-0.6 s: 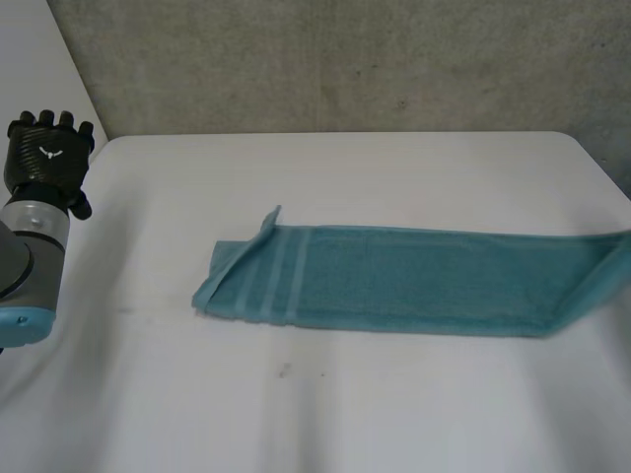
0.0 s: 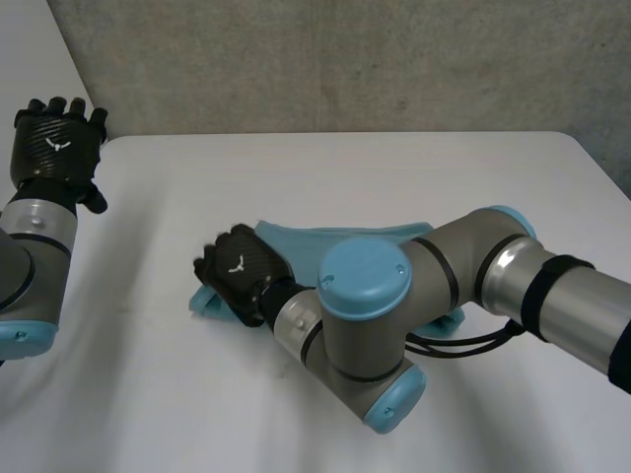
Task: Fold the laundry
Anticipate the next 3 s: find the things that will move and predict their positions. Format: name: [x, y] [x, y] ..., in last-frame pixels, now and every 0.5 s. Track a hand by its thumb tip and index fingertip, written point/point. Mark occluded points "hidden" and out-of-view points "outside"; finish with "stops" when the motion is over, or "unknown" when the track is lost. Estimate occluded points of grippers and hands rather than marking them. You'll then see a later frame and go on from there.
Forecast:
teal towel: [330, 277] [338, 279] [346, 281] [349, 288] [334, 291] stops
left robot hand: [101, 208]/[101, 111] [150, 225]/[157, 131] [199, 243]/[214, 151] [182, 248]/[194, 152] [291, 264]/[305, 168] [301, 313]/[307, 224] [215, 238]/[218, 129]
right robot hand: [215, 289]/[199, 268] [334, 288]/[322, 263] [453, 287]/[446, 257] [424, 222]/[408, 184] [388, 246]/[365, 164] [379, 288]/[357, 214] [470, 210]/[463, 115]

